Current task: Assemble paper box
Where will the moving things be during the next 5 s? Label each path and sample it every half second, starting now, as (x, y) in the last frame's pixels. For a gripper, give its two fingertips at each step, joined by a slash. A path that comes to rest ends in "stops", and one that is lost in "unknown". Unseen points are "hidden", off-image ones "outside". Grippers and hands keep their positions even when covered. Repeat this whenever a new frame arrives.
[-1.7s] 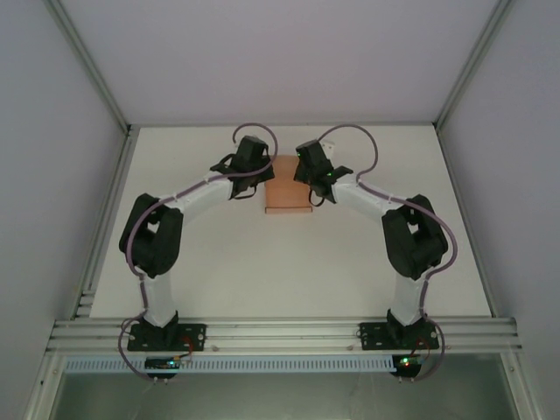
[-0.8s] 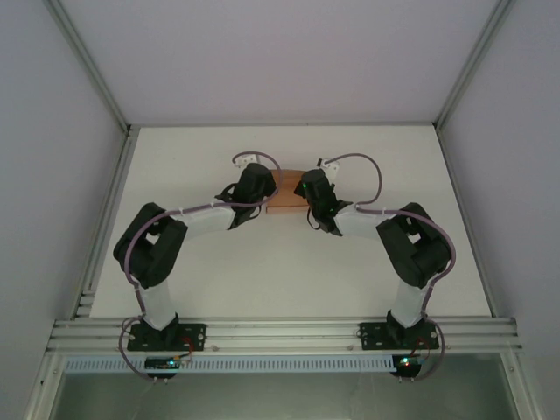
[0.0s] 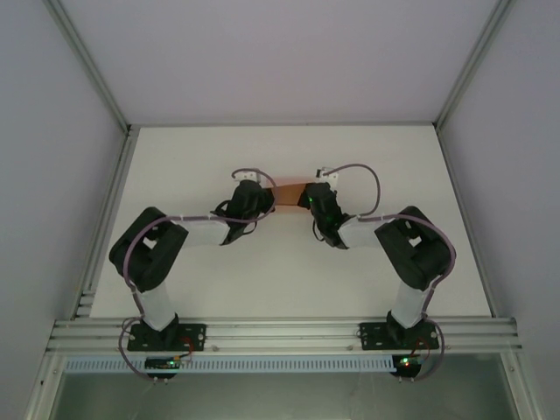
pink paper box: (288, 195) (285, 196) (284, 197) (284, 197) (284, 199) (285, 200) (286, 201) (282, 202) (279, 201) (285, 194) (302, 189)
robot's left gripper: (272, 190)/(272, 190) (269, 209)/(274, 208) (239, 192)/(269, 188) (248, 174)/(272, 166) (259, 191)/(275, 185) (264, 192)/(275, 187) (265, 192)/(272, 190) (261, 193)/(264, 191) (260, 193)/(262, 191) (257, 195)/(267, 190) (276, 169)/(295, 198)
robot's right gripper: (309, 183)/(310, 183) (307, 185)/(308, 185) (306, 186)/(307, 186) (306, 186)/(306, 186) (304, 201)/(307, 200) (304, 216)/(322, 211) (314, 204)/(341, 203) (299, 190)/(322, 196) (287, 192)/(300, 201) (291, 190)/(297, 196) (321, 178)/(326, 187)

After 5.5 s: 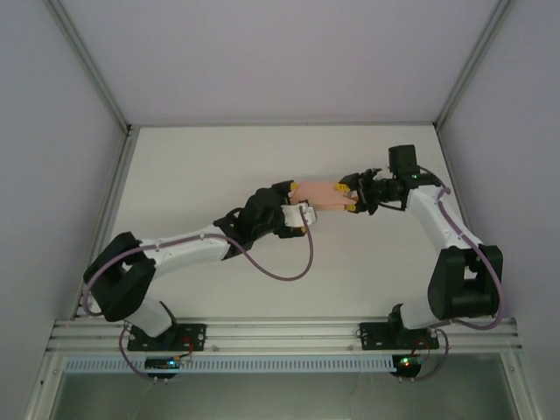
pink paper box: (320, 196) (322, 197) (320, 200) (299, 205) (290, 217) (288, 224) (289, 223) (289, 223) (287, 221) (285, 222) (283, 223)
robot's left gripper: (298, 185)/(307, 215) (304, 187)/(309, 204) (303, 190)/(307, 204) (278, 200)/(281, 213) (268, 224)/(271, 235) (275, 219)/(278, 230) (275, 219)/(278, 229) (274, 218)/(277, 229) (273, 217)/(277, 227) (272, 215)/(277, 227) (265, 203)/(279, 227)
robot's right gripper: (337, 187)/(340, 199) (336, 189)/(340, 202) (341, 171)/(349, 199) (334, 171)/(362, 167) (320, 190)/(342, 176) (309, 202)/(321, 187) (310, 202)/(313, 198) (311, 199)/(311, 199) (307, 198)/(307, 198) stops

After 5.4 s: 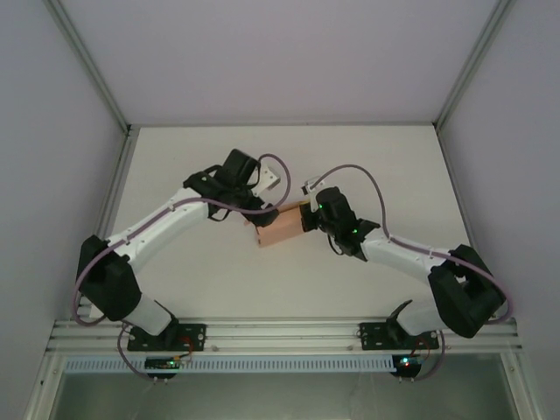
robot's left gripper: (252, 188)/(274, 209) (250, 209)/(256, 213) (248, 211)/(253, 214) (250, 214)/(250, 214) (252, 213)/(252, 213) (254, 212)/(254, 212) (254, 214)/(254, 214) (257, 214)/(257, 214) (257, 214)/(258, 214) (250, 227)/(263, 231) (225, 209)/(256, 210)
robot's right gripper: (302, 203)/(302, 203) (300, 202)/(300, 202) (299, 202)/(299, 202) (299, 203)/(299, 203) (300, 206)/(300, 206) (300, 206)/(300, 206) (299, 210)/(301, 209) (297, 200)/(319, 196) (300, 200)/(321, 201) (295, 207)/(315, 209) (291, 208)/(314, 205)

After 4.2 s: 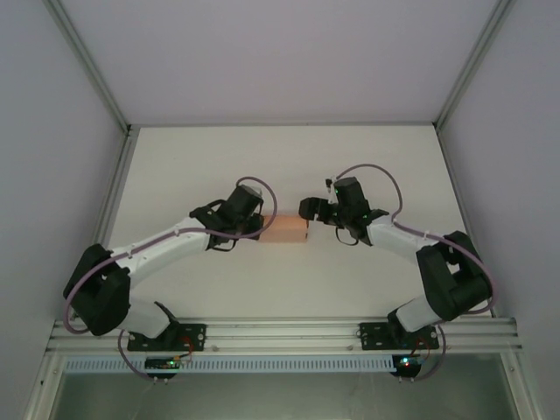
pink paper box: (283, 228) (277, 232) (271, 232) (272, 232) (272, 231) (274, 229) stops
robot's left gripper: (252, 218)/(260, 220) (242, 222)/(267, 229) (224, 211)/(252, 208) (241, 222)/(253, 220) (247, 222)/(250, 222) (250, 219)/(252, 219) (250, 217)/(252, 217) (241, 208)/(259, 210) (212, 201)/(242, 201) (185, 220)/(217, 215) (182, 223)/(214, 216)
robot's right gripper: (301, 206)/(320, 209) (294, 207)/(314, 207) (291, 208)/(314, 203) (291, 209)/(313, 201) (291, 210)/(305, 203) (293, 210)/(294, 210) (294, 207)/(294, 207) (286, 205)/(295, 200) (278, 219)/(292, 193) (269, 232)/(267, 202) (275, 226)/(273, 212)

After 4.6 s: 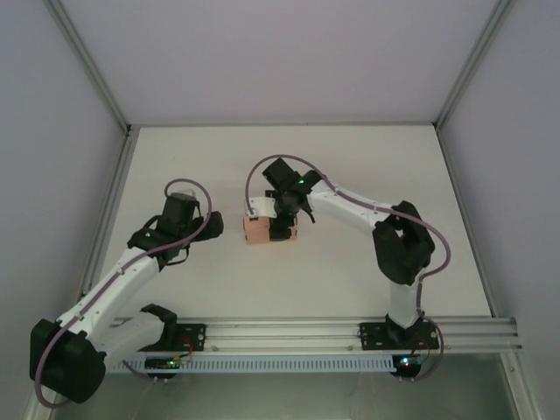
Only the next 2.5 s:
pink paper box: (270, 228) (274, 226) (278, 224) stops
robot's left gripper: (184, 222)/(215, 216) (182, 223)/(213, 216) (183, 224)/(214, 217) (181, 215)/(212, 208) (139, 210)/(170, 200) (144, 200)/(174, 194)
robot's right gripper: (269, 233)/(267, 206) (276, 224)/(275, 209) (289, 227)/(288, 205) (295, 237)/(299, 205) (361, 197)/(391, 189) (363, 201)/(391, 199)

